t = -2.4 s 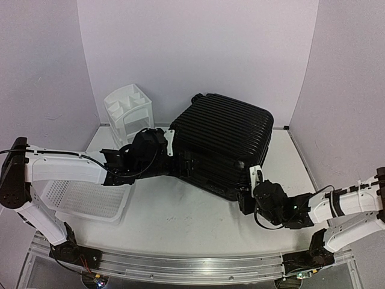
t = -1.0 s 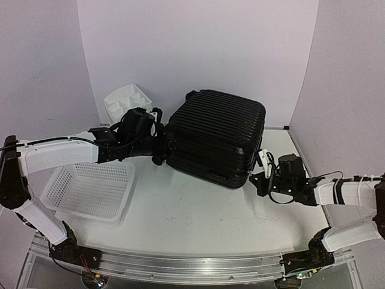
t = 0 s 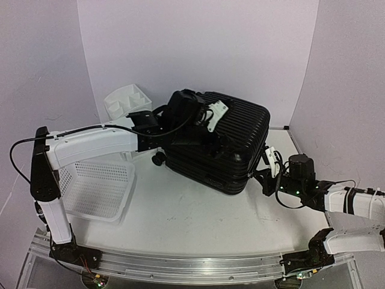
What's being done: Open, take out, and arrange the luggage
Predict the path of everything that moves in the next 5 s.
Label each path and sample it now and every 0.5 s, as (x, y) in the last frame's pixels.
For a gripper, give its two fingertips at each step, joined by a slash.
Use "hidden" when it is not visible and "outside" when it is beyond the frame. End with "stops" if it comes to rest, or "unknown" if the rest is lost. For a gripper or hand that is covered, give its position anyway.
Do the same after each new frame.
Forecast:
black ribbed suitcase: (215, 141) (215, 141) (215, 140) (225, 134) (222, 137) (198, 147) (197, 147) stops
white plastic drawer organizer: (130, 120) (130, 120) (130, 120) (130, 120) (129, 120) (126, 118) (124, 117) stops
robot's left gripper: (217, 128)/(232, 144) (238, 143)/(250, 166) (236, 144)/(247, 162) (221, 146)/(232, 163) (216, 133)/(233, 153) (229, 135)/(246, 160) (211, 137)/(227, 160) (198, 135)/(217, 156) (198, 135)/(217, 155) (197, 135)/(216, 155) (191, 136)/(208, 158)
robot's right gripper: (254, 174)/(254, 174) (256, 172)/(256, 172) (268, 159)/(268, 159) (275, 127)/(275, 127) (269, 144)/(269, 144) (247, 161)/(247, 161) (237, 169)/(247, 169) (223, 176)/(230, 172) (220, 172)/(229, 168) (219, 171)/(227, 167) (225, 168)/(225, 168)

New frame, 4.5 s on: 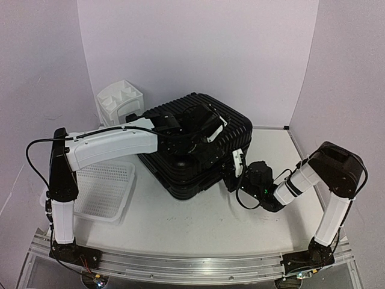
black ribbed suitcase: (194, 145) (194, 145) (195, 146) (202, 146) (213, 144) (218, 143) stops
robot's left gripper: (197, 135)/(216, 156) (191, 136)/(208, 159) (195, 146)/(206, 162) (194, 145)/(207, 161) (188, 144)/(201, 162) (190, 133)/(208, 153) (235, 140)/(251, 164) (230, 144)/(246, 169) (239, 137)/(254, 163) (232, 145)/(248, 166) (213, 144)/(231, 164)
robot's right gripper: (220, 170)/(226, 167) (227, 168)/(227, 168) (244, 159)/(244, 159) (257, 146)/(257, 146) (274, 175)/(274, 175) (242, 192)/(242, 192) (249, 186)/(249, 186) (245, 188)/(245, 188) (248, 185)/(248, 185) (268, 178)/(268, 178) (258, 176)/(265, 176)

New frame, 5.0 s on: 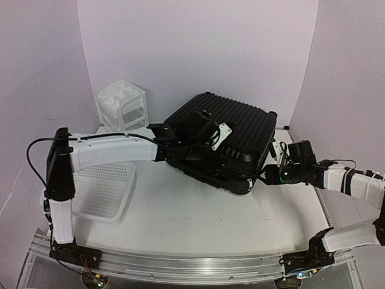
robot's left gripper: (210, 143)/(227, 164) (189, 178)/(207, 172) (197, 180)/(204, 166) (200, 176)/(204, 166) (197, 175)/(201, 166) (197, 174)/(200, 167) (188, 182)/(192, 175) (188, 182)/(193, 173) (194, 181)/(200, 171) stops
robot's right gripper: (257, 176)/(265, 176) (253, 178)/(261, 178) (254, 184)/(263, 184) (251, 183)/(262, 183) (247, 181)/(256, 181) (248, 181)/(257, 181) (249, 181)/(258, 180) (249, 179)/(258, 178) (250, 178)/(259, 177) (250, 184)/(261, 183) (252, 182)/(252, 182)

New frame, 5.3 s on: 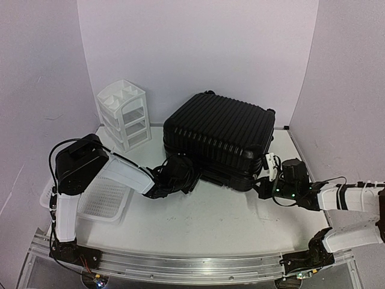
black ribbed suitcase: (219, 140) (219, 140) (218, 142) (215, 143) (216, 143) (217, 143) (209, 148) (203, 150) (202, 151) (200, 146) (198, 142)
robot's left gripper: (196, 178)/(202, 169) (198, 173)/(200, 170) (190, 177)/(192, 174) (183, 178)/(185, 175) (178, 176)/(180, 174) (172, 175)/(174, 174) (184, 155)/(203, 165) (221, 143)/(238, 163) (207, 148)/(222, 164) (196, 146)/(213, 160) (193, 145)/(211, 161)
robot's right gripper: (251, 183)/(251, 183) (264, 180)/(264, 180) (270, 176)/(270, 176) (272, 161)/(272, 161) (275, 141)/(275, 141) (275, 143)/(275, 143) (262, 160)/(262, 160) (251, 176)/(251, 176) (265, 164)/(265, 164) (260, 146)/(260, 146) (250, 132)/(249, 133)

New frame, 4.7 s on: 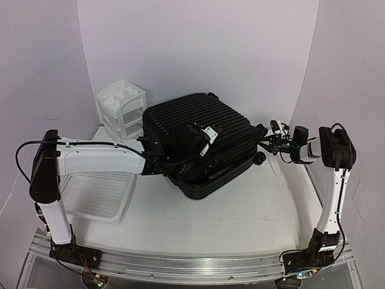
black ribbed suitcase: (200, 144) (197, 142) (197, 141) (197, 141) (197, 141) (200, 143) (215, 151) (219, 153) (221, 153) (224, 153) (227, 153)
robot's left gripper: (193, 145)/(211, 160) (192, 145)/(210, 161) (180, 141)/(201, 158) (142, 133)/(165, 134) (154, 149)/(175, 142) (158, 153)/(178, 145) (167, 153)/(185, 149) (157, 143)/(173, 135) (169, 153)/(177, 139) (179, 146)/(182, 129) (181, 144)/(186, 129)
robot's right gripper: (257, 141)/(257, 141) (255, 134)/(254, 142) (268, 143)/(280, 155) (269, 133)/(288, 136) (250, 114)/(261, 123) (250, 128)/(260, 137) (266, 153)/(278, 162) (288, 143)/(305, 147) (245, 150)/(265, 146) (236, 153)/(256, 145) (262, 157)/(281, 138)

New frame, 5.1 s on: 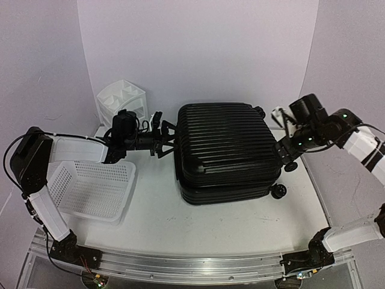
black ribbed suitcase: (227, 153) (227, 153) (229, 152) (235, 144) (232, 149) (232, 149) (230, 150) (236, 151) (243, 152) (242, 154) (239, 154)
robot's left gripper: (178, 146)/(185, 132) (177, 158)/(188, 146) (184, 157)/(196, 145) (209, 112)/(218, 99) (207, 133)/(218, 124) (175, 151)/(188, 141) (166, 140)/(176, 131) (188, 150)/(198, 143) (213, 173)/(228, 172) (218, 187)/(234, 190) (190, 130)/(207, 140)
robot's right gripper: (276, 153)/(296, 137) (285, 156)/(297, 163) (286, 156)/(293, 163) (285, 166)/(292, 174) (282, 167)/(289, 174) (284, 178)/(294, 187) (276, 137)/(298, 134) (273, 134)/(291, 145) (268, 123)/(285, 131) (255, 118)/(273, 123) (280, 136)/(301, 144)

